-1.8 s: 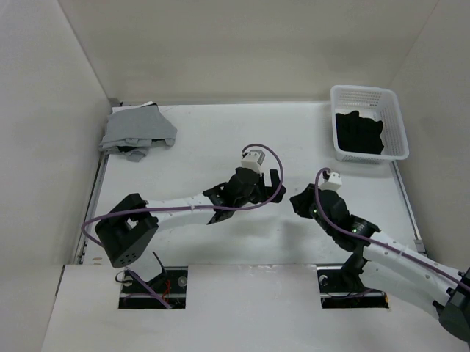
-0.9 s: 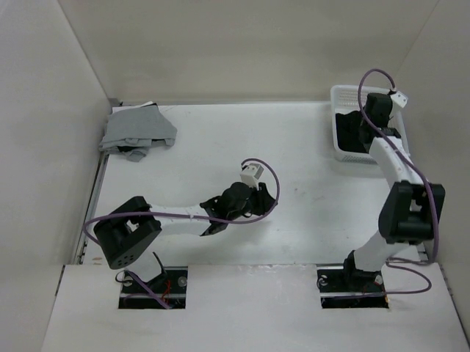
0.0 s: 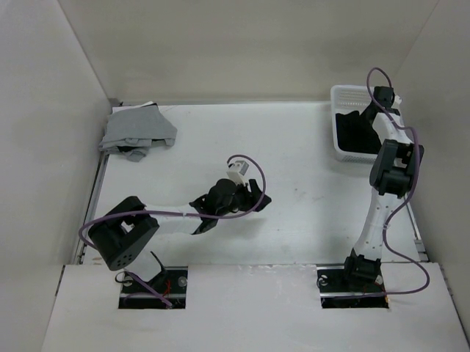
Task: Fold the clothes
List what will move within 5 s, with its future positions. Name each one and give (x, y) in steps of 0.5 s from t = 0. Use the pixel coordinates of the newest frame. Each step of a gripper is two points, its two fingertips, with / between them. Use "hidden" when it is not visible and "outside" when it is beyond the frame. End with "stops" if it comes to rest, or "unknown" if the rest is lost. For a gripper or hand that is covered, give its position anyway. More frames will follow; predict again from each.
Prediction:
black tank top: (358, 133) (358, 131) (340, 122) (296, 148) (250, 176) (233, 191) (220, 203) (214, 208) (214, 211) (223, 179) (224, 170)
robot's left gripper: (259, 197)/(270, 198) (259, 196)/(270, 197) (230, 172)/(242, 170) (201, 165)/(215, 160) (198, 182)/(211, 176) (186, 172)/(199, 164) (174, 197)/(185, 186) (188, 192)/(198, 183) (204, 178)/(205, 178) (162, 145)/(163, 145) (148, 132)/(149, 132)
robot's right gripper: (361, 125)/(366, 129) (373, 108)/(373, 108) (351, 68)/(351, 68) (336, 88)/(336, 88) (235, 120)/(235, 120) (235, 98)/(235, 98) (200, 242)/(208, 234) (254, 186)/(263, 186) (255, 185)/(255, 185) (287, 153)/(287, 153) (290, 159)/(290, 159)

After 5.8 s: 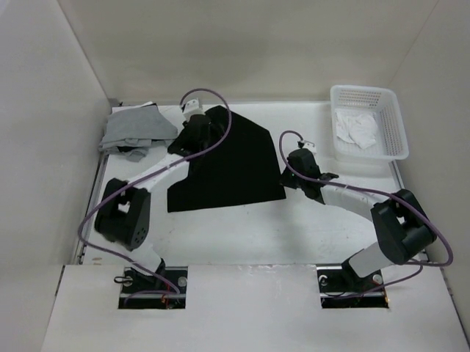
black tank top: (224, 163) (224, 163) (224, 163) (224, 163) (224, 163) (224, 163) (224, 163) (232, 165) (251, 169) (241, 161) (235, 139)
robot's left gripper: (209, 134)/(221, 129) (168, 200)/(174, 193) (159, 218)/(166, 207) (167, 209)/(171, 204) (169, 206)/(170, 205) (170, 201)/(171, 200) (173, 197)/(174, 196) (178, 191)/(179, 190) (121, 115)/(121, 114) (154, 103)/(156, 102) (164, 81)/(165, 80)
robot's right gripper: (280, 178)/(280, 178) (278, 185)/(281, 186) (274, 187)/(277, 187) (273, 187)/(277, 188) (283, 188)/(291, 190) (280, 191)/(286, 192) (281, 191)/(286, 192) (288, 191)/(288, 191) (381, 127)/(381, 127) (331, 105)/(331, 105) (294, 73)/(294, 73)

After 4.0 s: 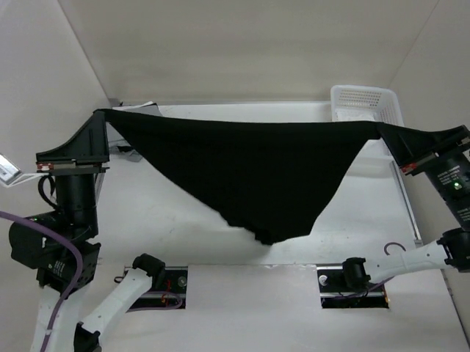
black tank top: (252, 169) (241, 161) (235, 137) (247, 80) (241, 148) (238, 190) (238, 178) (242, 158) stops
robot's left gripper: (101, 110)/(102, 109) (163, 112)/(164, 111) (158, 65)/(159, 63) (143, 46)/(145, 45) (172, 173)/(174, 172) (159, 194)/(161, 193) (183, 131)/(184, 130) (194, 105)/(201, 98) (185, 151)/(192, 143) (179, 174)/(185, 168) (180, 172)/(182, 170)
robot's right gripper: (379, 120)/(379, 120) (313, 105)/(313, 105) (298, 48)/(298, 48) (325, 37)/(325, 37) (293, 199)/(293, 199) (293, 247)/(293, 247) (307, 168)/(307, 168) (300, 129)/(302, 131) (286, 158)/(286, 158) (285, 194)/(292, 197) (282, 196)/(289, 199)

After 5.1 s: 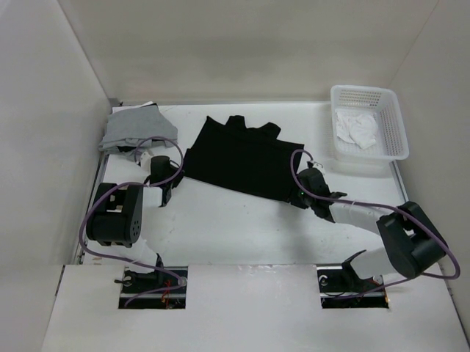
black tank top: (242, 159) (241, 161) (226, 182) (226, 214) (236, 194) (236, 191) (235, 194) (236, 198) (235, 200) (232, 205) (230, 207)
robot's left gripper: (180, 172)/(182, 170) (179, 173)/(179, 172) (129, 137)/(130, 136) (161, 154)/(162, 153) (179, 145)/(180, 144) (173, 165)/(174, 164) (170, 203)/(172, 198) (195, 191)/(200, 185) (231, 208)/(237, 205) (220, 209)/(227, 207) (230, 214)/(236, 212)
robot's right gripper: (281, 196)/(289, 199) (289, 193)/(289, 193) (331, 173)/(331, 173) (300, 173)/(300, 173) (292, 145)/(292, 145) (300, 173)/(300, 173) (299, 207)/(302, 209) (294, 191)/(303, 197) (287, 189)/(294, 193) (273, 196)/(280, 200) (275, 208)/(284, 215)

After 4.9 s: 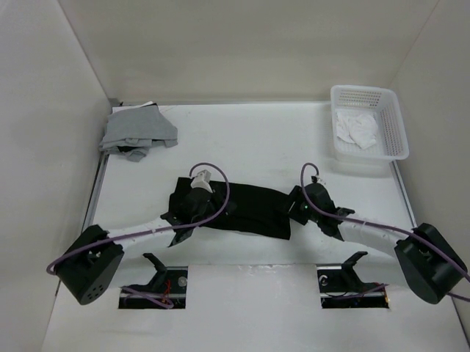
black tank top: (230, 208) (233, 201) (237, 193) (249, 190) (252, 190) (235, 190) (230, 189) (232, 189) (232, 189) (243, 175) (226, 145)
robot's left gripper: (229, 207)/(235, 205) (225, 213)/(231, 212) (222, 210)/(229, 208) (222, 191)/(231, 186) (206, 187)/(217, 181) (184, 184)/(193, 175) (206, 193)/(218, 186) (200, 209)/(213, 199) (218, 203)/(228, 190) (225, 176)/(226, 175) (223, 132)/(224, 131)
robot's right gripper: (276, 207)/(286, 213) (279, 221)/(289, 228) (279, 208)/(279, 208) (311, 181)/(311, 181) (273, 167)/(273, 167) (204, 185)/(213, 185) (243, 176)/(243, 176) (260, 192)/(270, 192) (266, 199)/(277, 199) stops

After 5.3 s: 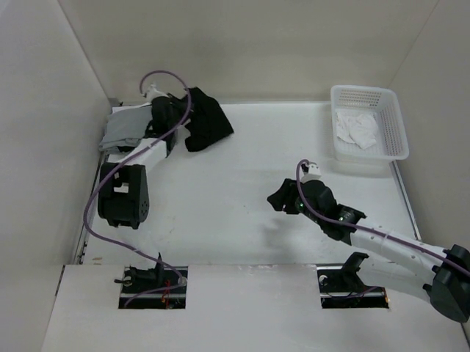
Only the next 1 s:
black tank top: (207, 121) (151, 117) (151, 117)
robot's left gripper: (191, 106)/(192, 105) (125, 157)/(130, 135) (214, 144)/(234, 132)

